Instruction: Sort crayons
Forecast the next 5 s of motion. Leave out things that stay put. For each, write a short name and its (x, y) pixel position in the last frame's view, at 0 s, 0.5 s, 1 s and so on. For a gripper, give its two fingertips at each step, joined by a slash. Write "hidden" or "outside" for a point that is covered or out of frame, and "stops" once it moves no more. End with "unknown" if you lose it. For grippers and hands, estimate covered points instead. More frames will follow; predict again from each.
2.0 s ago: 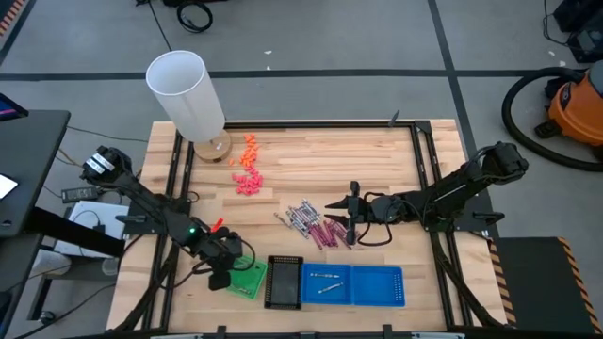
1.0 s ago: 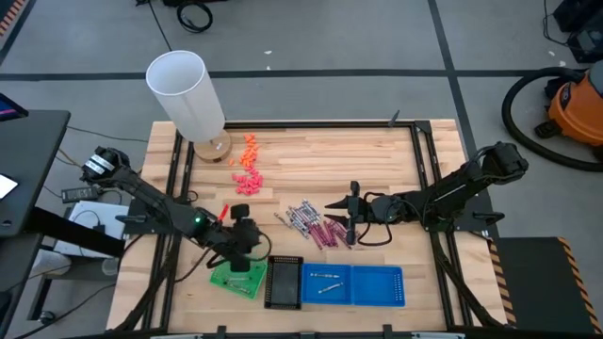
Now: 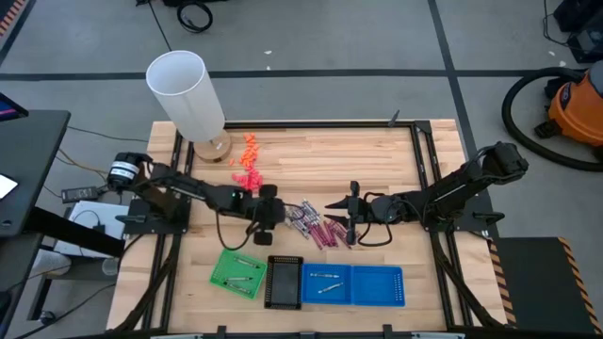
grey-wrapped crayon: (282, 220) (282, 220) hidden hidden hidden (253, 274) (246, 270) (243, 269) hidden (242, 268) (242, 268)
robot's left gripper: (282, 215)/(281, 221) (285, 217)/(283, 222) (281, 222)/(281, 222) (269, 228)/(269, 229) (254, 253)/(254, 253) (243, 266)/(243, 267) (240, 269)/(239, 271) (239, 267)/(239, 271) (253, 269)/(251, 276) (283, 242)/(281, 248) (295, 229)/(293, 235)
robot's right gripper: (324, 215)/(325, 207) (324, 215)/(325, 208) (324, 215)/(325, 208) (326, 209)/(327, 202) (335, 195)/(338, 189) stops

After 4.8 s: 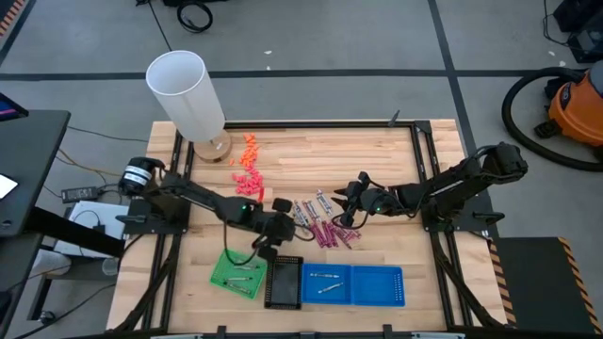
grey-wrapped crayon: (301, 224) (302, 224) (302, 224) (302, 224) (302, 223) (300, 220) (298, 219) (293, 225) (290, 234) (274, 249) (258, 264)
robot's left gripper: (291, 230)/(289, 237) (301, 224)/(299, 230) (300, 224)/(297, 230) (301, 226)/(299, 231) (306, 219)/(303, 225) (297, 219)/(295, 224) (293, 224)/(292, 224) (290, 227)/(290, 227) (286, 234)/(286, 234) (264, 249)/(264, 250) (242, 269)/(242, 271)

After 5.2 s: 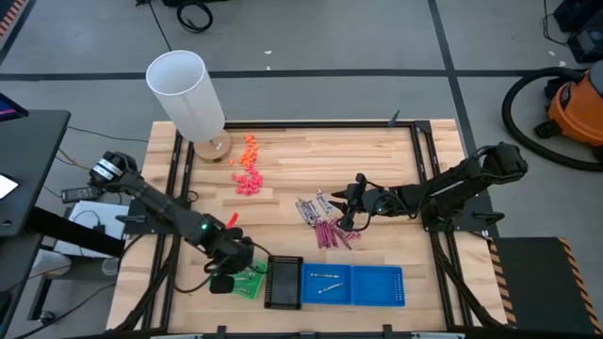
grey-wrapped crayon: (251, 270) (238, 272) hidden hidden (236, 273) stops
robot's left gripper: (237, 270)/(237, 272) (233, 270)/(233, 271) (232, 267)/(232, 269) (233, 264)/(232, 272) (234, 263)/(234, 271) (248, 243)/(248, 252) (265, 219)/(266, 228) (286, 214)/(286, 222) (299, 214)/(298, 222) (305, 216)/(303, 223) (307, 213)/(304, 220)

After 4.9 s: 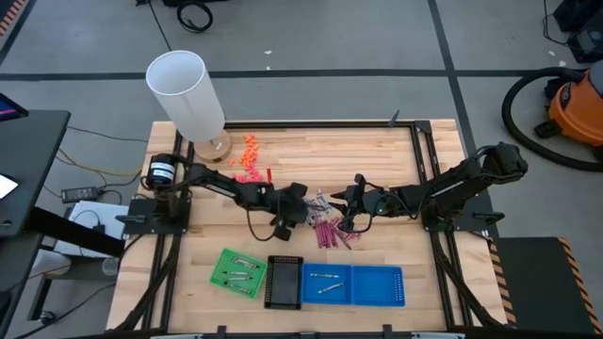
grey-wrapped crayon: (302, 214) (299, 216) (289, 224) (279, 232) (262, 250) (247, 266) (241, 271) stops
robot's left gripper: (307, 213)/(305, 220) (303, 217)/(300, 224) (298, 222)/(298, 222) (286, 229)/(286, 230) (263, 258)/(263, 259) (247, 254)/(247, 254) (245, 262)/(245, 262) (244, 261)/(244, 264) (249, 263)/(248, 269) (265, 246)/(265, 252) (279, 225)/(278, 229)

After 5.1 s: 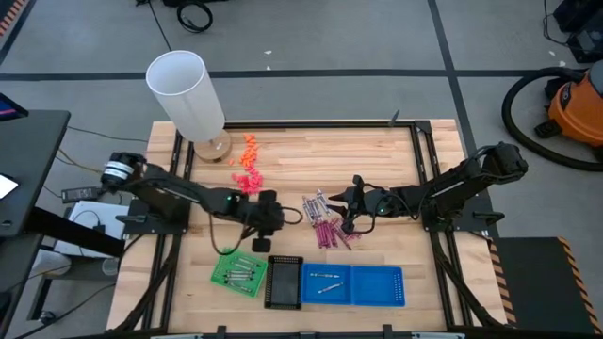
grey-wrapped crayon: (309, 209) (309, 209) hidden hidden hidden (254, 234) hidden hidden hidden hidden hidden
blue crayon: (312, 211) (312, 211) (312, 211) (312, 211) (308, 227) (303, 252) (306, 257) stops
robot's left gripper: (282, 224)/(282, 228) (302, 214)/(300, 217) (308, 213)/(307, 216) (314, 216)/(312, 219) (310, 215)/(309, 218) (278, 221)/(277, 224) (247, 238)/(246, 241) (236, 238)/(235, 241) (232, 244)/(230, 248) stops

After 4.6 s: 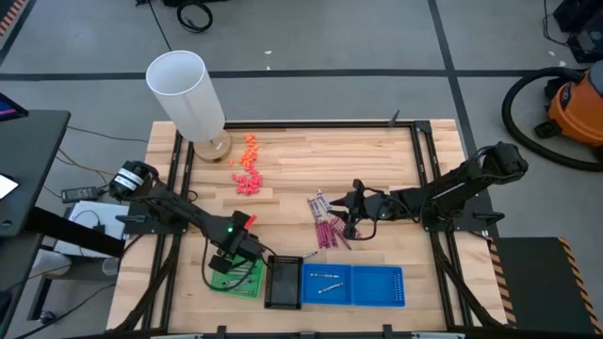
robot's left gripper: (236, 240)/(232, 248) (232, 243)/(230, 246) (231, 237)/(231, 237) (235, 235)/(235, 235) (243, 265)/(243, 266) (245, 278)/(245, 278) (232, 276)/(232, 277) (240, 271)/(240, 281) (268, 218)/(269, 227) (282, 219)/(282, 228) (271, 215)/(272, 224)
robot's right gripper: (328, 211)/(329, 204) (328, 211)/(329, 205) (328, 211)/(329, 205) (327, 211)/(329, 204) (327, 211)/(328, 204) (327, 211)/(328, 204) (327, 211)/(328, 204) (327, 211)/(328, 204) (332, 205)/(335, 198) (327, 200)/(330, 195) (325, 197)/(328, 191)

